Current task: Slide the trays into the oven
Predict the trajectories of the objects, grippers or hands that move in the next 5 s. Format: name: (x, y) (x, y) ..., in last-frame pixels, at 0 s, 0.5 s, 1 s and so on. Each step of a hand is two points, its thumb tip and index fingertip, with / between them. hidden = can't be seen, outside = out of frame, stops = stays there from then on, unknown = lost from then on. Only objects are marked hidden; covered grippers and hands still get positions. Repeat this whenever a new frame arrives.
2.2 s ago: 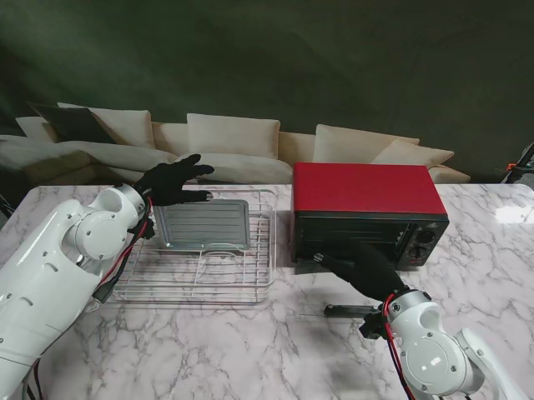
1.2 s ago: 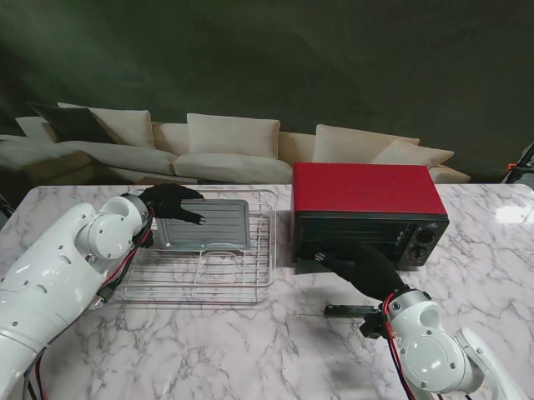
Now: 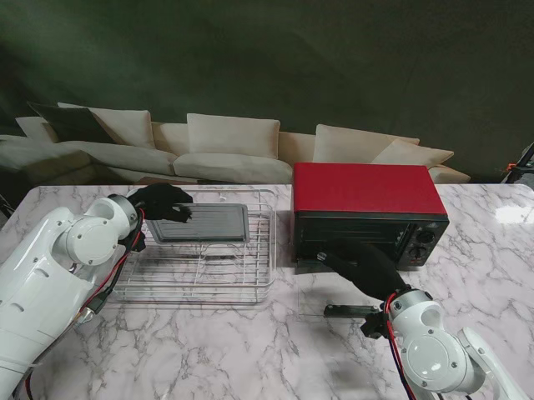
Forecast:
silver metal baking tray: (198, 223) (186, 210) (198, 211) (233, 223) (266, 228) (275, 231) (279, 231) (279, 234) (279, 239) (296, 239) (335, 243)
left robot hand: (190, 216)/(193, 202) (174, 202)/(176, 188) (179, 202)/(184, 193) (210, 212)/(216, 204) (243, 215)/(249, 207) (254, 218)/(259, 209) (263, 220)/(268, 212) (270, 220)/(273, 206) (280, 218)/(288, 193) (268, 198)/(280, 165) (230, 189)/(239, 159)
right robot hand: (318, 256)/(325, 242) (320, 256)/(324, 241) (318, 259)/(324, 233) (311, 264)/(326, 216) (297, 261)/(311, 211) (292, 257)/(304, 218) (296, 253)/(302, 226) (300, 252)/(304, 240) (299, 264)/(307, 252) (315, 266)/(326, 258) (354, 271)/(365, 266)

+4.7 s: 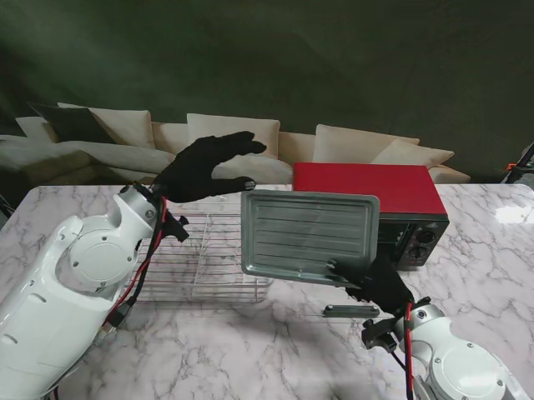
silver metal baking tray: (309, 238) (350, 250) (364, 270) (353, 279) (349, 276) (351, 274) (354, 264) (350, 262) (351, 260) (353, 261) (354, 264)
left robot hand: (254, 184)/(265, 148) (217, 193)/(224, 167) (207, 203)/(211, 182) (209, 207)/(213, 187) (211, 208)/(215, 189) (213, 209)/(218, 191) stops
right robot hand: (328, 265)/(340, 258) (369, 278)/(380, 275) (383, 296)/(391, 296) (372, 303)/(379, 307) (368, 298)/(374, 305) (370, 294)/(375, 301) (371, 283)/(376, 292) (368, 282)/(373, 290) (369, 279)/(374, 288) (371, 281)/(376, 290) (373, 284)/(377, 292)

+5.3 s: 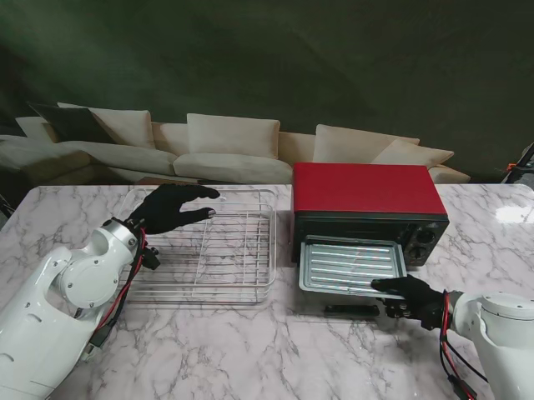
silver metal baking tray: (352, 266) (352, 263) (352, 259) (352, 254) (351, 248) (351, 243) (350, 238) stops
right robot hand: (371, 284)/(376, 292) (372, 281)/(376, 290) (371, 276)/(375, 285) (370, 271)/(374, 280) (370, 265)/(373, 274) (369, 257)/(372, 267) (368, 251)/(371, 261) (368, 248)/(370, 259) (368, 247)/(370, 258) (377, 248)/(368, 262) (384, 244)/(366, 265)

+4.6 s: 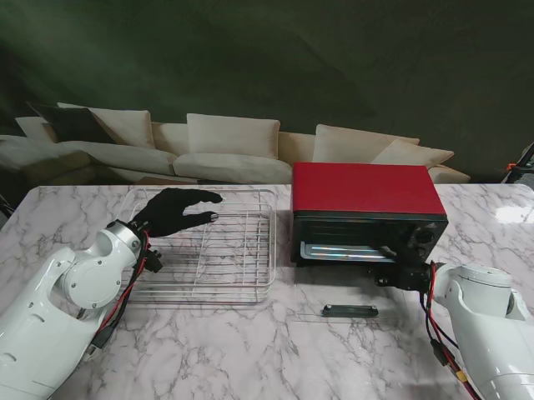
right robot hand: (380, 248)/(367, 263) (385, 243)/(366, 266) (389, 238)/(365, 269) (386, 251)/(371, 274) (379, 261)/(375, 274) (377, 252)/(373, 266) (378, 243)/(372, 260) (387, 236)/(372, 265) (395, 238)/(375, 270) (401, 242)/(380, 274) (422, 251)/(402, 269)

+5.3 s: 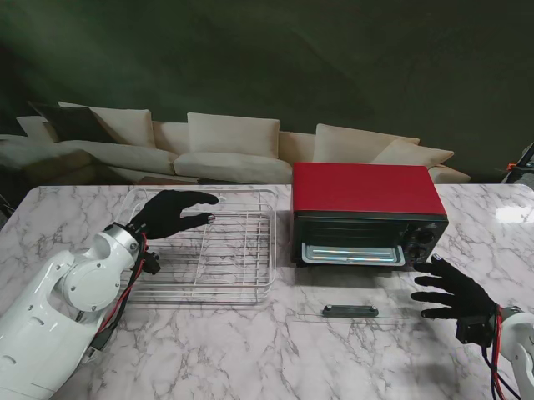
silver metal baking tray: (351, 238) (351, 238) (351, 238) (351, 238) (351, 237) (350, 229) (348, 222) stops
right robot hand: (433, 257)/(414, 267) (413, 270)/(408, 270) (353, 283)/(363, 271) (322, 290)/(334, 278) (320, 288)/(332, 276) (320, 275)/(331, 261) (320, 261)/(332, 247) (320, 254)/(333, 242) (320, 252)/(333, 241) (329, 265)/(339, 247) (371, 292)/(371, 265)

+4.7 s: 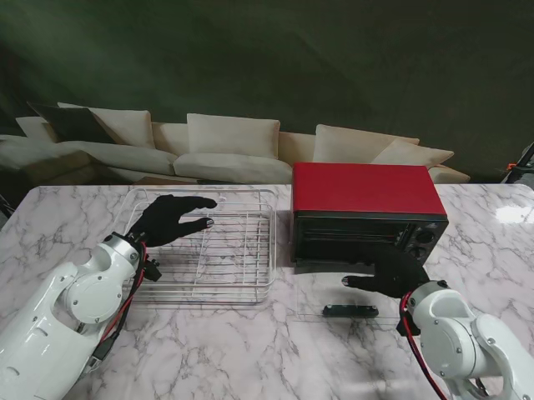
right robot hand: (343, 281)/(350, 258) (394, 301)/(386, 270) (407, 314)/(401, 284) (411, 315)/(405, 290) (409, 311)/(403, 290) (411, 313)/(403, 291) (412, 316)/(406, 291) (410, 313)/(404, 289) (409, 310)/(401, 288) (409, 311)/(400, 286) (408, 314)/(400, 283)

